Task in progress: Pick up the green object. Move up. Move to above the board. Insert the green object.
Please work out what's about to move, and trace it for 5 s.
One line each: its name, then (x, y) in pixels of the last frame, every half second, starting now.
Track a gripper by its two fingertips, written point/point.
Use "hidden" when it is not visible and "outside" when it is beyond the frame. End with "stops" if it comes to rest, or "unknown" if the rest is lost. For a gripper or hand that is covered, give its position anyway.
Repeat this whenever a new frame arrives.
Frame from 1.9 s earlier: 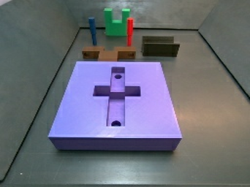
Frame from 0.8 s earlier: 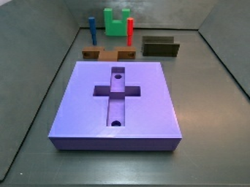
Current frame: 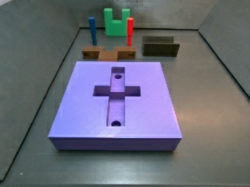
green U-shaped block: (117, 23) (117, 23) (117, 23) (117, 23) (117, 23) (118, 23) (118, 22) (118, 22) (119, 20) (118, 2) hidden
gripper: (137, 1)/(116, 1) (138, 8)/(118, 8) (138, 14)/(118, 14) (137, 19)/(117, 19) (137, 19)/(117, 19) (131, 20)/(123, 20) (130, 19)/(122, 19) (131, 18)/(122, 18) (132, 15)/(123, 15) outside outside

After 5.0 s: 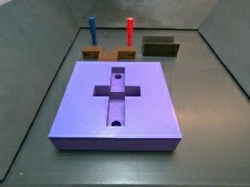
green U-shaped block: hidden hidden hidden hidden hidden (109, 7) (120, 47) (119, 61) (117, 71) (115, 73) (114, 74)
gripper: outside outside outside outside outside outside (152, 40)/(130, 41) (148, 58)/(129, 58) (146, 68)/(127, 68) (141, 69)/(122, 69) (141, 67)/(122, 68)

